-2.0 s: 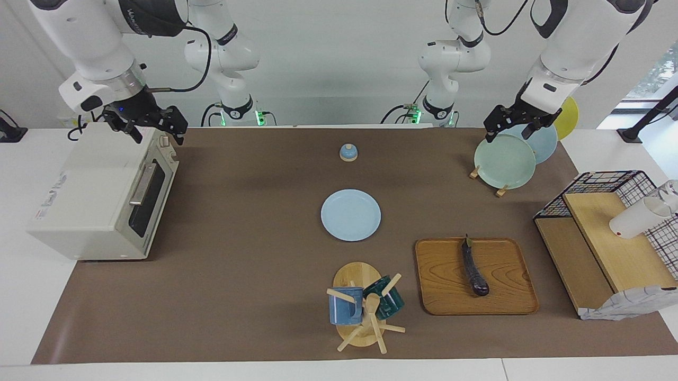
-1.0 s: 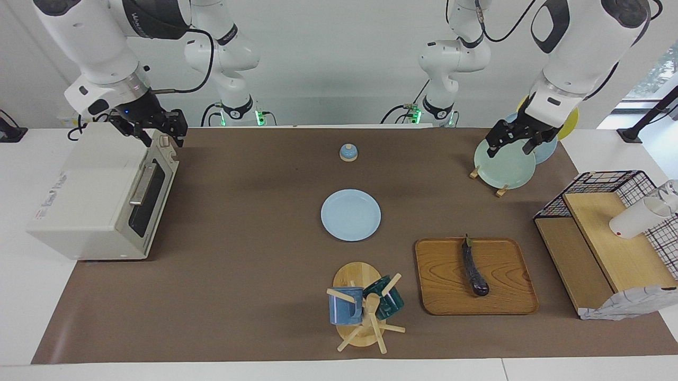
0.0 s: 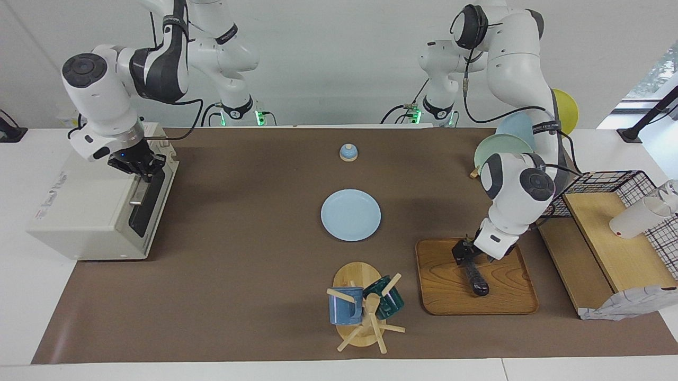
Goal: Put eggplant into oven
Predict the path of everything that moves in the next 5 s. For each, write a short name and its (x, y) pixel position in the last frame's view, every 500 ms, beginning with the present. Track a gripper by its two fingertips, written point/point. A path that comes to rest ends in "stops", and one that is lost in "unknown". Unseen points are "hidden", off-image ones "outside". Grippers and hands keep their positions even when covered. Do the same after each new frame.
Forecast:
dark purple eggplant: (474, 270) (474, 270) (477, 260) (440, 217) (382, 200) (351, 207) (344, 213) (343, 214) (341, 214) (341, 213) (342, 204)
oven door with glass window: (151, 196) (151, 196) (163, 202) (177, 211) (183, 215) stops
robot's left gripper: (461, 261)/(489, 259) (458, 263)/(481, 263) (466, 256)/(473, 256) (436, 204)/(444, 203) (369, 196)/(377, 195) (342, 202)/(349, 201) (365, 199)/(391, 197) (450, 199)/(479, 197) (481, 175)/(513, 172) (485, 142)/(519, 139) (481, 142)/(514, 140)
robot's right gripper: (148, 180)/(148, 180) (142, 179)/(142, 179) (177, 187)/(178, 187) (212, 209)/(212, 209) (218, 211)/(218, 211) (239, 204)/(240, 204) (258, 199)/(272, 197) (324, 183)/(340, 180) (378, 202)/(393, 200) (372, 204)/(388, 201) (369, 202)/(377, 201)

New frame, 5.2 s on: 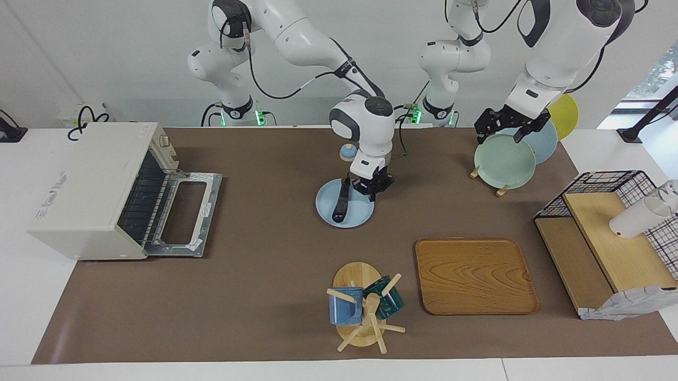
dark purple eggplant: (342, 201) (315, 214) (235, 205) (166, 204) (141, 204) (140, 201) (144, 200) (145, 199) (145, 199) (144, 198) (136, 196)
light blue plate: (345, 203) (320, 212) (241, 202) (174, 201) (149, 201) (149, 198) (151, 198) (151, 198) (151, 198) (149, 197) (141, 196)
robot's right gripper: (371, 202)/(372, 201) (346, 205)/(347, 205) (277, 192)/(278, 192) (202, 190)/(203, 190) (178, 193)/(179, 193) (174, 192)/(178, 191) (193, 193)/(194, 193) (219, 215)/(219, 215) (218, 217)/(219, 217) (214, 214)/(214, 214) (197, 200)/(198, 200)

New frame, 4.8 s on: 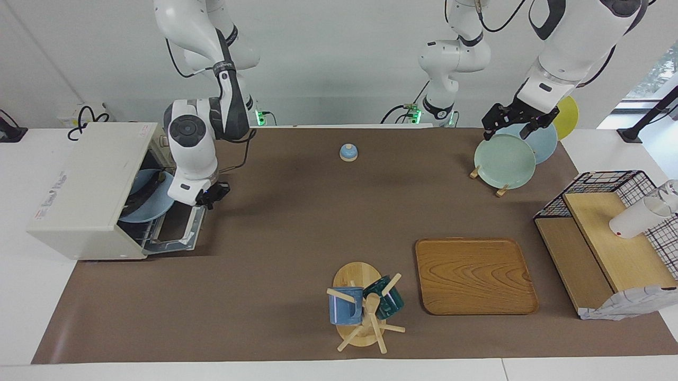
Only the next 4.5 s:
light blue plate: (145, 196) (132, 196) (123, 196) stops
oven door with glass window: (179, 211) (159, 200) (151, 196) stops
robot's right gripper: (208, 207)/(208, 207) (170, 191)/(171, 191) (141, 181)/(142, 181) (132, 151)/(132, 151) (133, 157)/(157, 154) (128, 155)/(167, 151) (131, 152)/(169, 150) (134, 145)/(172, 145) stops

